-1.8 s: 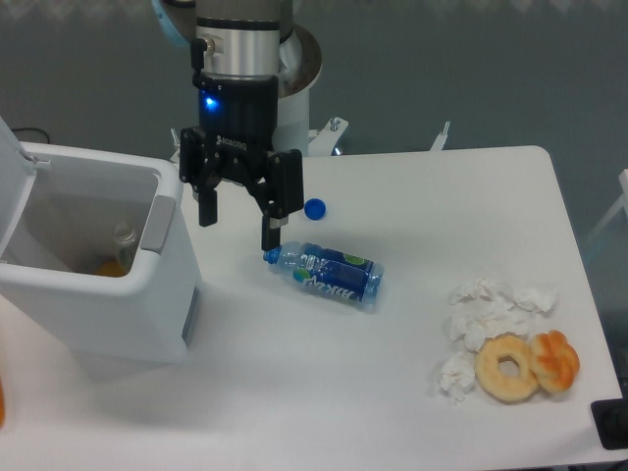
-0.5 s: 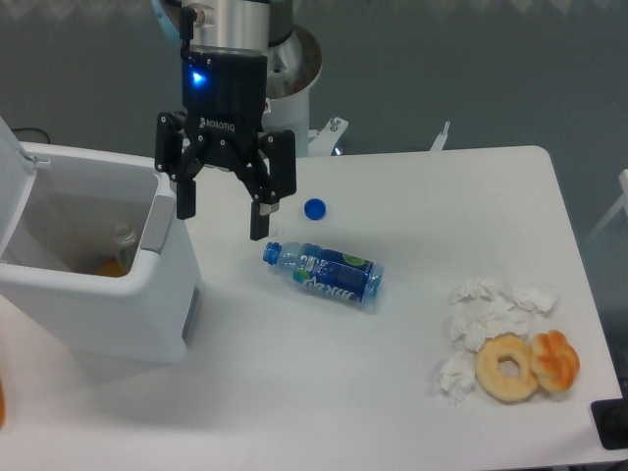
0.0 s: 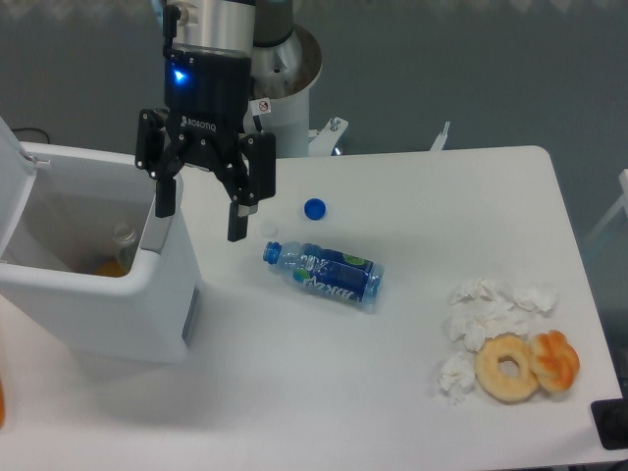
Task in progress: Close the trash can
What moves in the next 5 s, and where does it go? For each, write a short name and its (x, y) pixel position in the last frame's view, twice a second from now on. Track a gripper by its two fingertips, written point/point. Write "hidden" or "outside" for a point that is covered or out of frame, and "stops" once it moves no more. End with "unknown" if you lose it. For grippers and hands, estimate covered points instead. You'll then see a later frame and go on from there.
gripper: (231, 238)/(164, 215) (206, 230)/(132, 204) (155, 204)/(67, 177) (72, 161)/outside outside outside outside outside outside outside outside

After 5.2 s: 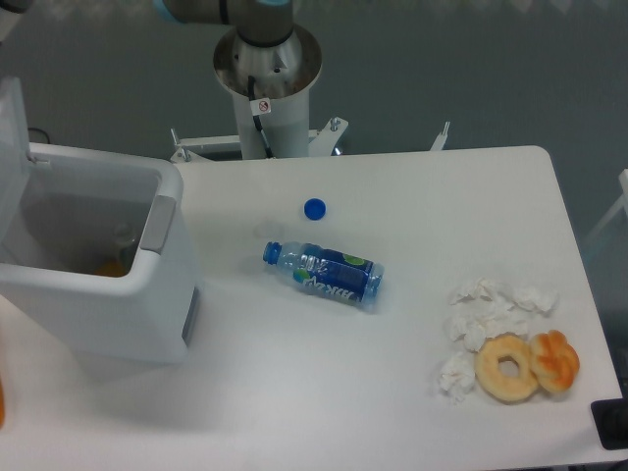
white trash can lid: (7, 167) (18, 175) (27, 194) (39, 199) (53, 203) (60, 206) (66, 210) (70, 212) stops
gripper: outside outside (25, 183)/outside (59, 188)/outside (86, 202)/(26, 155) (98, 208)/(37, 162) (111, 213)/(50, 169) (117, 223)/(57, 179) stops

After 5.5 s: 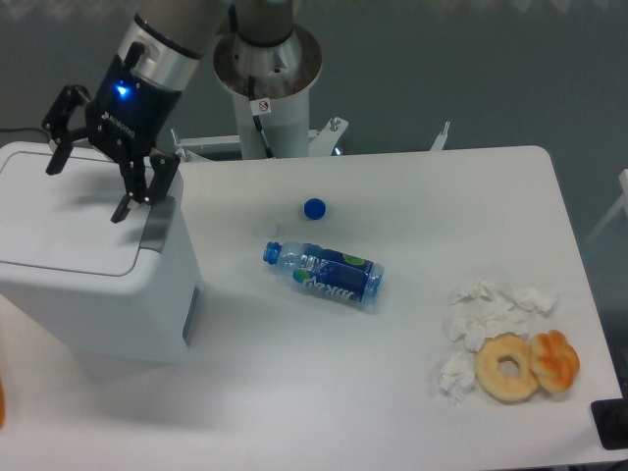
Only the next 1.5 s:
gripper: (112, 218)/(52, 173) (201, 216)/(130, 179) (354, 217)/(279, 196) (445, 206)/(376, 194)

